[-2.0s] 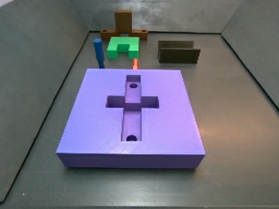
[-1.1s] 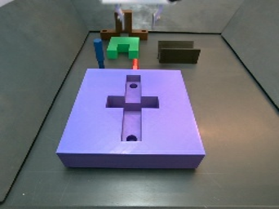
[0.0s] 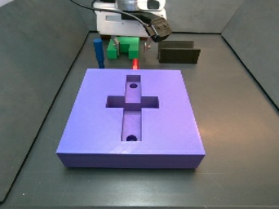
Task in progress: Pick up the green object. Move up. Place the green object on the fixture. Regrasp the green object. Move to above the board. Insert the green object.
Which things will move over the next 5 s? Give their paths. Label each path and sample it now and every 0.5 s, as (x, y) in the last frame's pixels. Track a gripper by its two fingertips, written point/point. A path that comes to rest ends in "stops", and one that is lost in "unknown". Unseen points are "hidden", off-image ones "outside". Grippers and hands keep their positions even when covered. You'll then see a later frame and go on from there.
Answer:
green U-shaped block: (123, 47) (123, 47) (123, 47) (122, 46) (122, 47) (122, 45) (123, 41) (127, 36) (132, 31) (139, 29) (148, 29)
gripper: (144, 55)/(120, 53) (144, 56)/(120, 54) (144, 55)/(120, 54) (137, 55)/(126, 54) (138, 55)/(127, 55) (136, 55)/(125, 55) (139, 47)/(128, 47) (137, 39)/(125, 39) (146, 35)/(134, 35) (160, 32)/(148, 32) (175, 28)/(162, 29)

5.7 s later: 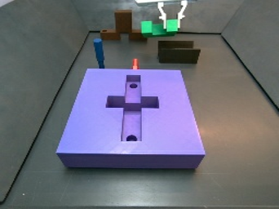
green U-shaped block: (160, 29) (169, 32) (175, 35) (176, 39) (177, 42) (178, 44) stops
gripper: (178, 28)/(165, 29) (187, 30)/(174, 31) (199, 32)/(185, 34) (199, 37)/(186, 40) (198, 39)/(185, 41) (199, 40)/(186, 41) (210, 35)/(180, 39) (211, 31)/(182, 34) (211, 31)/(183, 33) (210, 30)/(182, 31) (207, 29)/(179, 30)

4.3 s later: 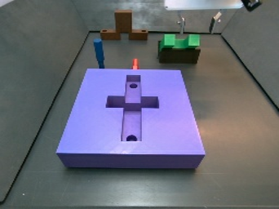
green U-shaped block: (179, 45) (179, 45) (179, 45) (179, 45) (179, 45) (179, 45) (180, 45) (182, 45) (182, 44) (182, 43) (191, 16)
gripper: (211, 31)/(183, 32) (208, 30)/(180, 31) (209, 30)/(180, 31) (210, 37)/(181, 38) (210, 37)/(181, 38) (211, 39)/(182, 40) (210, 41)/(182, 43) (202, 41)/(189, 42) (202, 41)/(190, 42) (202, 40)/(189, 40) (211, 16)/(197, 17)

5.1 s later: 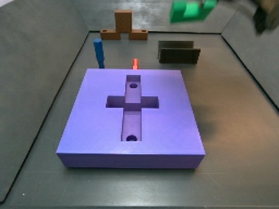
green U-shaped block: (193, 10) hidden hidden hidden hidden (129, 20) (132, 53) (134, 66) (135, 78) (132, 83) (129, 87)
gripper: (213, 7)/(198, 8) outside outside outside outside outside (169, 37)/(144, 38) (165, 60)/(142, 60) (168, 66)/(146, 67) (163, 69)/(142, 69) (158, 74)/(137, 75)

